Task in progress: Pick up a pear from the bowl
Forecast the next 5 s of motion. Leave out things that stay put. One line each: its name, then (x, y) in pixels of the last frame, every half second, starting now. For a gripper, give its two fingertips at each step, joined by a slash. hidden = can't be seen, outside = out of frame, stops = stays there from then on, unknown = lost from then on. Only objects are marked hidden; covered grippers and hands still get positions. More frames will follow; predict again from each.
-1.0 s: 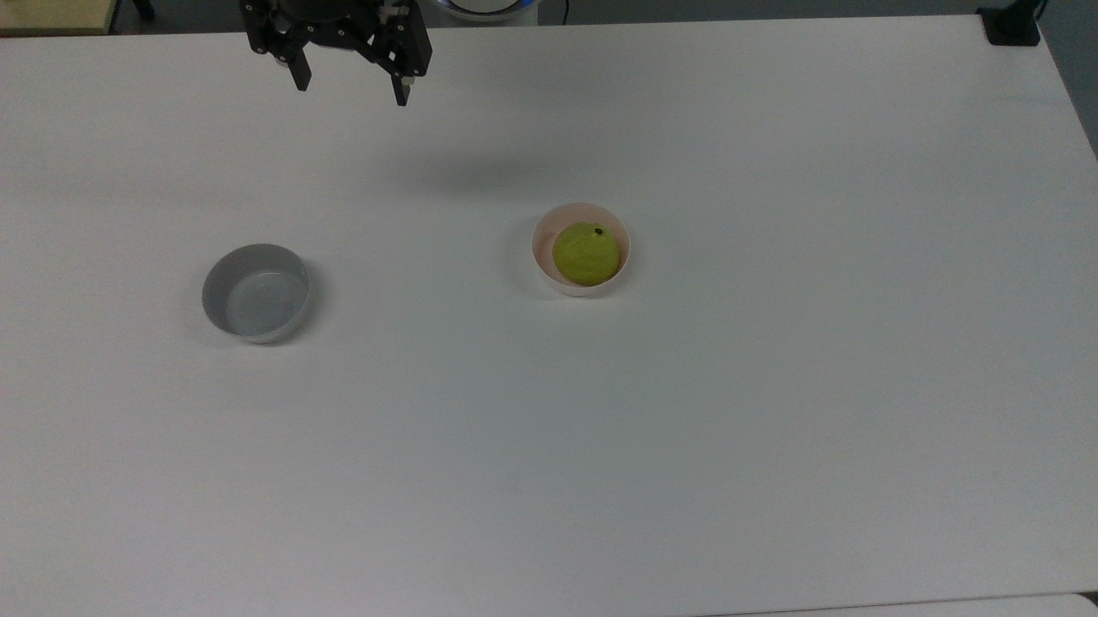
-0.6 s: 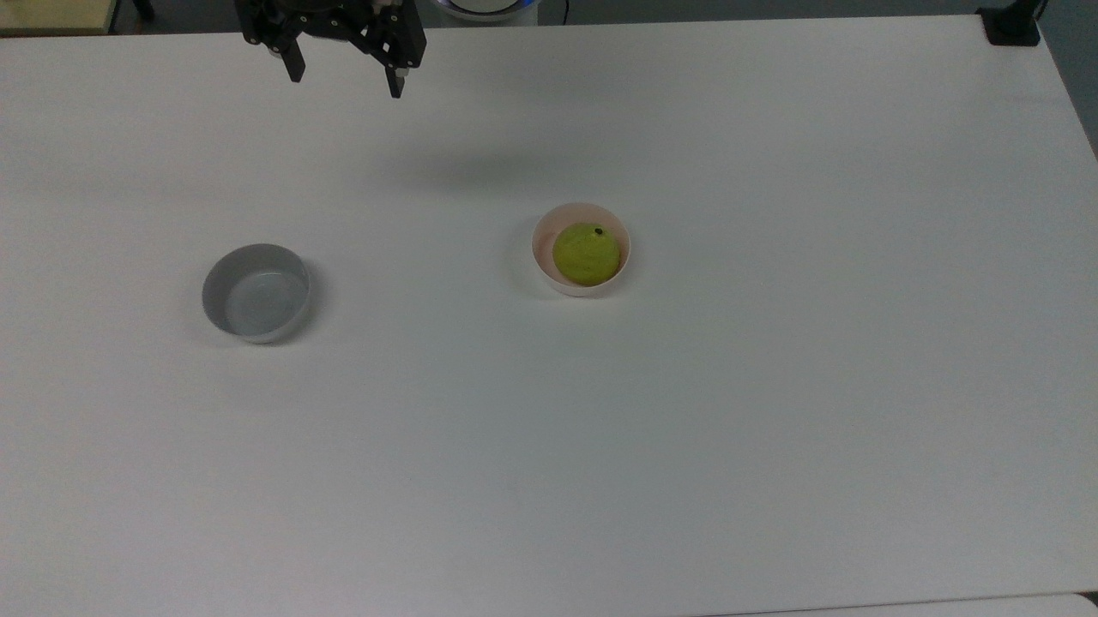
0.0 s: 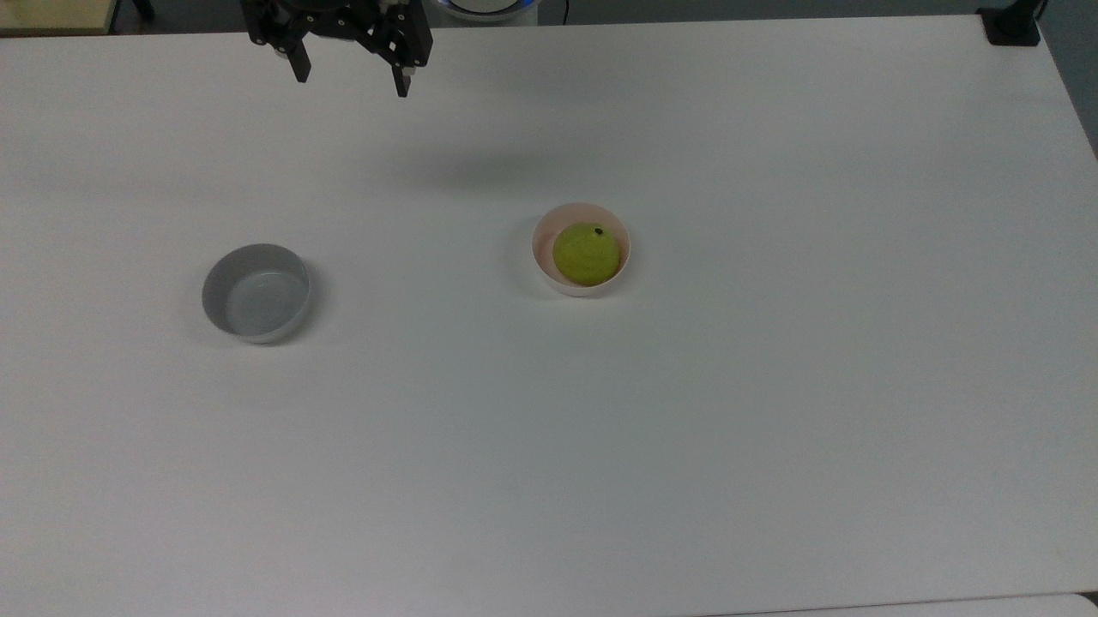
green pear: (587, 254) (587, 254) (587, 254) (587, 254) (587, 254) (582, 255) (581, 255) (585, 244) (560, 192) (408, 175) (384, 188)
black robot gripper: (302, 82)/(403, 98) (405, 106)/(507, 108) (517, 147)/(612, 136) (546, 204)/(627, 189) (549, 242)/(626, 224) (550, 256)/(621, 241) (554, 259)/(615, 243) (557, 247)/(616, 230) (525, 192)/(591, 178) (368, 170)/(445, 166) (344, 182)/(418, 179)

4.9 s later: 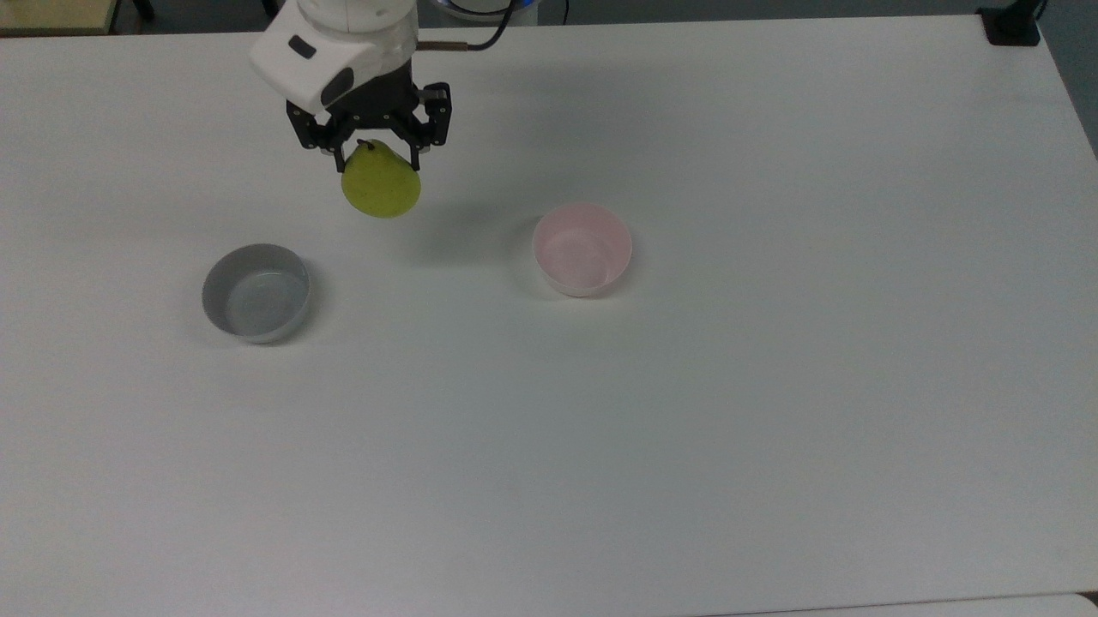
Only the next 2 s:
green pear: (381, 180) (409, 250) (417, 266) (420, 275) (420, 276)
black robot gripper: (340, 173)/(415, 171) (373, 245)/(440, 238) (374, 260)/(451, 252) (361, 236)/(449, 232) (343, 194)/(439, 195)

